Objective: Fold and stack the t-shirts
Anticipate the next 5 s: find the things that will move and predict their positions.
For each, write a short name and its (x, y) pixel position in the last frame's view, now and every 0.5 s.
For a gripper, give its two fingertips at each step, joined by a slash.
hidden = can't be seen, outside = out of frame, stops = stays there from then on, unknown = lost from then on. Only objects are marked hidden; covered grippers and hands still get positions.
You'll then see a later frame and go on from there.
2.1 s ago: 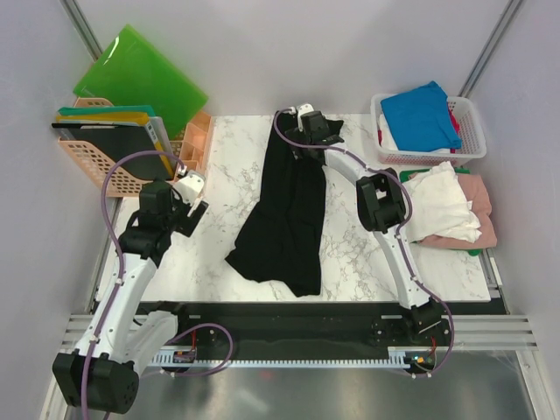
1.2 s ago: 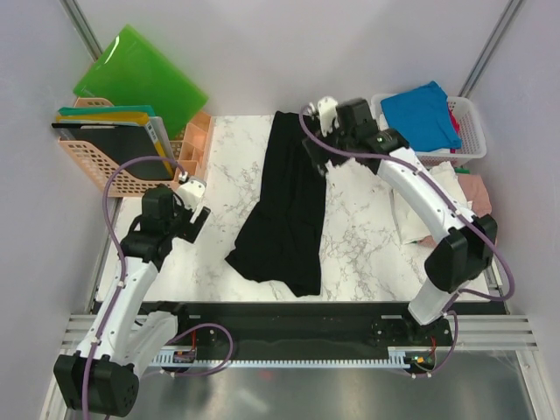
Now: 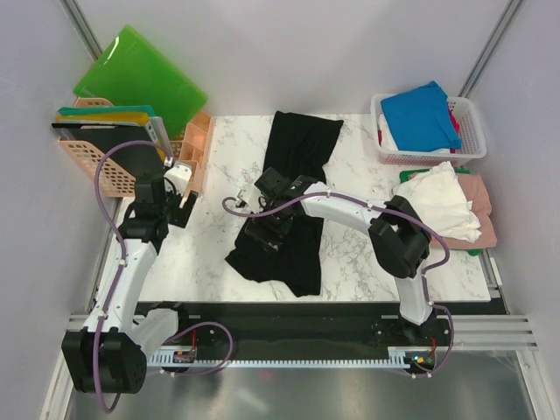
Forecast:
black t-shirt: (289, 210) (289, 213) (299, 222) (299, 222) (299, 222) (299, 222) (299, 222) (299, 222) (299, 220) (296, 214) (296, 213)
robot's left gripper: (150, 200)/(181, 211) (146, 204)/(178, 214) (148, 205)/(179, 215) (149, 204)/(180, 214) (156, 207)/(186, 218) (152, 209)/(183, 220) (155, 211)/(185, 223) stops
robot's right gripper: (266, 251)/(277, 227) (268, 274)/(275, 248) (290, 289)/(292, 262) (278, 248)/(282, 214) (294, 190)/(305, 176) (285, 172)/(296, 162) (306, 170)/(316, 163) (301, 176)/(311, 169) (297, 177)/(307, 170) (291, 168)/(307, 156) (305, 156)/(329, 142)

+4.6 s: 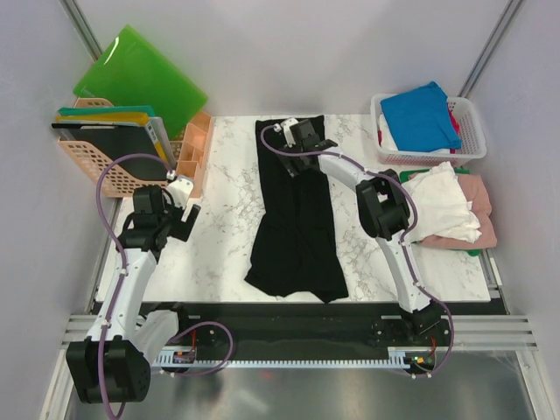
robot's left gripper: (157, 213)/(186, 225) (161, 211)/(190, 224) (200, 212)/(216, 229) (218, 222)/(229, 244) (224, 215)/(239, 242) (216, 223)/(233, 249) (198, 215)/(219, 237) (208, 216)/(227, 238) (230, 196)/(246, 210) (239, 195)/(252, 205) (209, 194)/(230, 208)
robot's right gripper: (292, 168)/(313, 154) (317, 132)/(347, 118) (349, 189)/(370, 170) (361, 236)/(376, 211) (329, 260)/(333, 230) (314, 287)/(312, 257) (303, 289)/(300, 259) (292, 197)/(306, 174) (310, 163)/(330, 148) (326, 171)/(346, 159) (313, 244)/(318, 213)

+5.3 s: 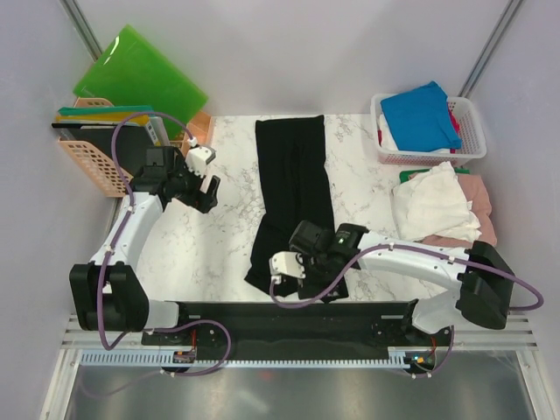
black t-shirt: (296, 213) (296, 213) (296, 213) (296, 213) (296, 213) (296, 211) (296, 206) (296, 201) (295, 196) (294, 182) (294, 174)
robot's left gripper: (193, 189)/(217, 203) (190, 192)/(214, 207) (187, 192)/(212, 206) (188, 195)/(212, 209) (188, 197)/(212, 210) (188, 201)/(212, 215) (190, 212)/(214, 225) (190, 215)/(214, 228) (190, 215)/(214, 229) (191, 220)/(214, 233) (192, 225)/(215, 238)
robot's right gripper: (320, 294)/(315, 262) (307, 312)/(298, 283) (295, 298)/(289, 270) (295, 296)/(289, 268) (297, 297)/(291, 270) (292, 283)/(292, 281) (292, 257)/(292, 254) (293, 241)/(293, 239) (295, 228)/(294, 226) (292, 197)/(292, 194) (291, 169)/(291, 168)

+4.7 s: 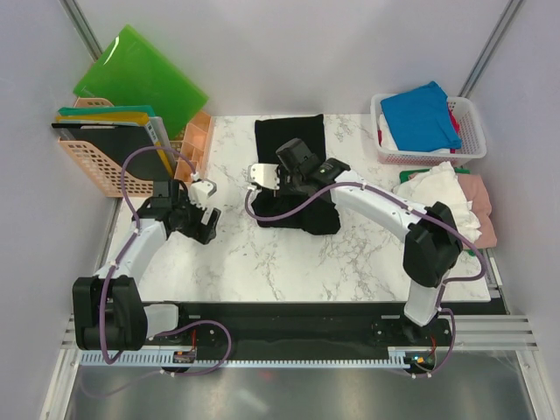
robot's left gripper: (191, 223)/(215, 236) (192, 226)/(215, 239) (194, 228)/(216, 241) (195, 229)/(217, 242) stops
robot's right gripper: (292, 181)/(292, 179) (294, 166)/(294, 165) (292, 168)/(298, 142) (309, 157)/(325, 131) (320, 198)/(336, 177) (316, 200)/(331, 184) (313, 189)/(323, 176) (320, 186)/(321, 186) (326, 161)/(327, 160) (340, 177)/(357, 160) (329, 169)/(349, 152)

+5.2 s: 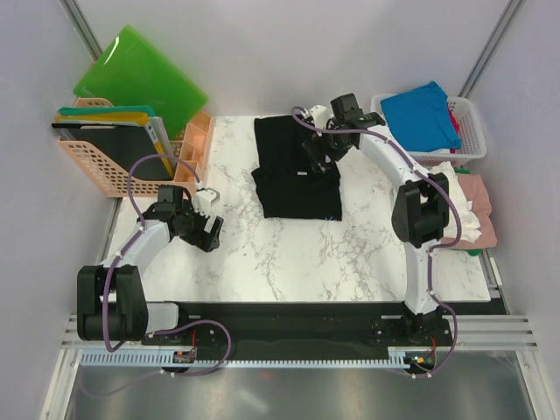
black t-shirt: (295, 169) (296, 167) (298, 163) (299, 163) (299, 163) (299, 161) (297, 158) (296, 154) (297, 157) (298, 161) (298, 162)
robot's right gripper: (315, 169)/(333, 153) (314, 185)/(331, 170) (319, 170)/(339, 153) (315, 166)/(335, 145) (329, 203)/(343, 181) (323, 222)/(332, 205) (306, 208)/(315, 193) (304, 183)/(313, 167) (303, 166)/(313, 149) (316, 164)/(330, 143) (322, 215)/(333, 194)

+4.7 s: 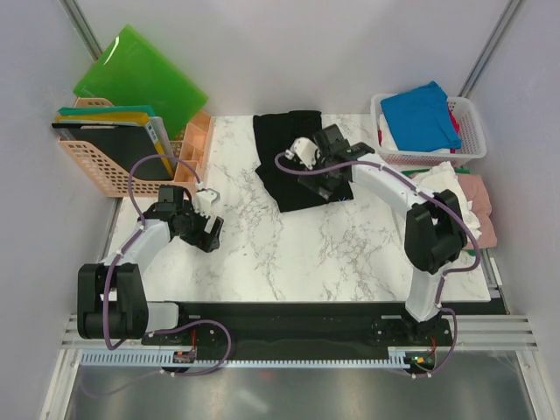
black t-shirt: (298, 163) (297, 162) (297, 162) (296, 161) (293, 171) (285, 197) (285, 197) (285, 197) (284, 204) (279, 223) (276, 232)
robot's right gripper: (320, 191)/(332, 170) (317, 215)/(328, 194) (305, 214)/(314, 196) (311, 196)/(311, 196) (297, 215)/(297, 215) (279, 251)/(284, 233) (287, 254)/(292, 234) (284, 252)/(287, 240) (281, 246)/(281, 246) (269, 276)/(269, 276) (269, 271)/(269, 271)

